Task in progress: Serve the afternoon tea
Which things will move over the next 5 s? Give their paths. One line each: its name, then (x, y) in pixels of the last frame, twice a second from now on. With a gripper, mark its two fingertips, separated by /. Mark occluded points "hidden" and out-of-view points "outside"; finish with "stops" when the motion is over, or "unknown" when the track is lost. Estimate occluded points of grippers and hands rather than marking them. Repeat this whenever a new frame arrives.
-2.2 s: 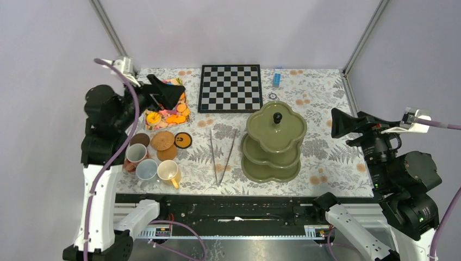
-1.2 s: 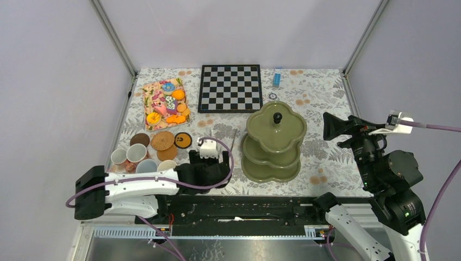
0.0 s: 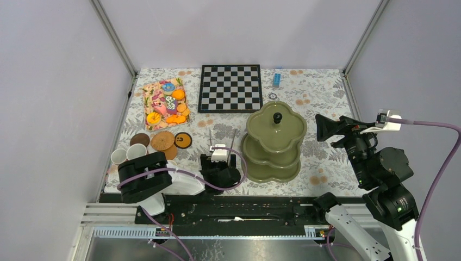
metal tongs: (220, 156) (220, 156) (216, 146) (189, 116) (169, 109) (158, 108) (154, 109) (156, 109) (158, 108) (158, 108) (165, 112)
robot's left gripper: (210, 160)/(230, 160) (213, 158)/(226, 158) (211, 146)/(223, 146) (184, 118)/(198, 115) (161, 116)/(174, 112) (148, 110)/(159, 105) (149, 115)/(158, 110) (155, 115)/(163, 109) stops
robot's right gripper: (316, 113)/(339, 114) (316, 112)/(339, 114) (316, 112)/(338, 113) (312, 111)/(335, 112) (292, 120)/(314, 119) (290, 128)/(311, 126) stops

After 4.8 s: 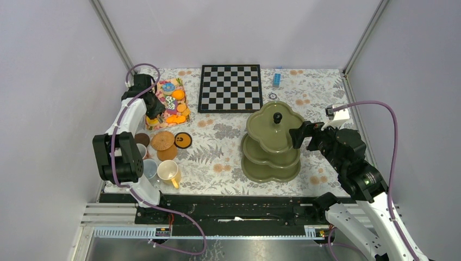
metal tongs: (158, 108) (180, 119) (201, 130) (221, 140) (229, 142) (231, 142) (228, 141) (225, 139) (205, 131) (168, 114) (165, 112)
robot's left gripper: (158, 115)/(162, 112) (162, 102)/(167, 101) (204, 122)/(209, 124) (221, 140)/(224, 144) (229, 144)/(232, 148) (231, 143)/(234, 147) (231, 141)/(236, 148) (227, 137)/(232, 144) (200, 128)/(208, 133) (162, 113)/(172, 112) (161, 117)/(170, 116)
robot's right gripper: (289, 129)/(311, 127) (292, 128)/(314, 126) (302, 123)/(325, 121) stops

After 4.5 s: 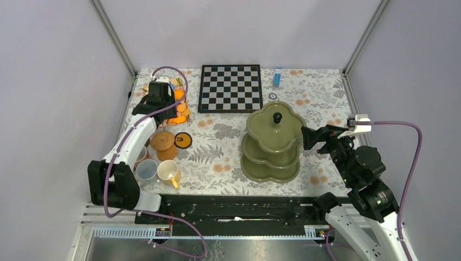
metal tongs: (165, 112) (165, 112) (166, 112) (165, 112) (164, 111) (163, 110) (182, 117) (207, 141) (233, 167) (254, 185) (259, 183)
robot's left gripper: (163, 113)/(172, 112) (161, 118)/(170, 116) (162, 117)/(171, 116) (163, 119)/(172, 118) (164, 120)/(172, 119) (162, 117)/(168, 117) (179, 113)/(185, 114) (217, 163)/(223, 166) (229, 182)/(233, 186) (247, 186)/(251, 191) (259, 182)/(263, 187)

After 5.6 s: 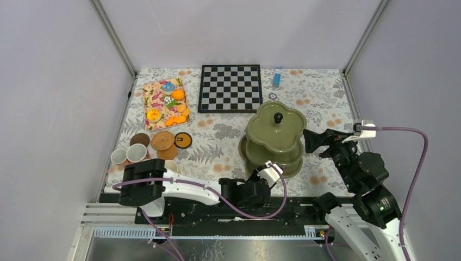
metal tongs: (261, 182) (261, 182) (252, 182) (231, 175) (194, 136) (170, 110) (166, 106) (168, 107) (170, 107) (170, 104) (168, 101)
robot's left gripper: (262, 178)/(267, 184) (260, 178)/(268, 186) (257, 174)/(265, 182) (233, 176)/(240, 183) (195, 137)/(204, 138) (163, 110)/(172, 106) (166, 111)/(175, 107) (165, 115)/(174, 110) (167, 117)/(175, 113) (167, 111)/(176, 107) (168, 111)/(174, 109)

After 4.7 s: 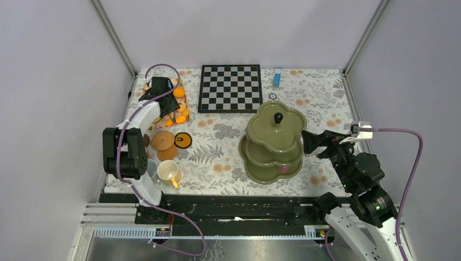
metal tongs: (169, 102) (167, 100) (199, 134) (215, 163) (228, 171) (240, 172) (241, 173) (242, 174) (227, 169) (206, 154) (174, 114)
green cake slice: hidden hidden (223, 123) (236, 151) (250, 164) (261, 169) stops
robot's left gripper: (168, 112)/(176, 107) (166, 110)/(172, 107) (202, 127)/(208, 129) (216, 165)/(221, 169) (233, 174)/(237, 179) (240, 171)/(244, 176) (240, 173)/(244, 178) (237, 172)/(243, 180) (225, 170)/(232, 178) (204, 153)/(211, 158) (167, 107)/(177, 106)

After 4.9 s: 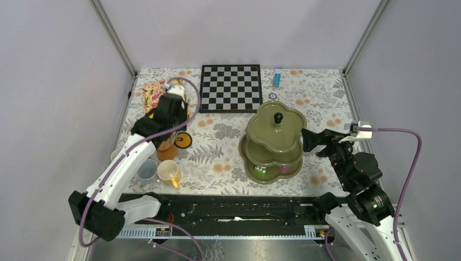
metal tongs: (175, 119) (170, 94) (167, 78) (168, 83) (169, 87) (170, 90) (163, 86) (189, 109) (219, 132) (231, 140) (234, 142)
blue donut: (168, 88) (168, 88) (168, 88) (168, 88) hidden hidden hidden (224, 107) (242, 116) hidden hidden
robot's left gripper: (174, 120)/(183, 121) (159, 82)/(169, 79) (162, 82)/(172, 79) (162, 89)/(172, 85) (163, 95)/(174, 92) (166, 96)/(173, 94) (160, 88)/(167, 86) (189, 108)/(196, 109) (218, 133)/(223, 137) (233, 139)/(238, 144) (235, 138)/(241, 146)

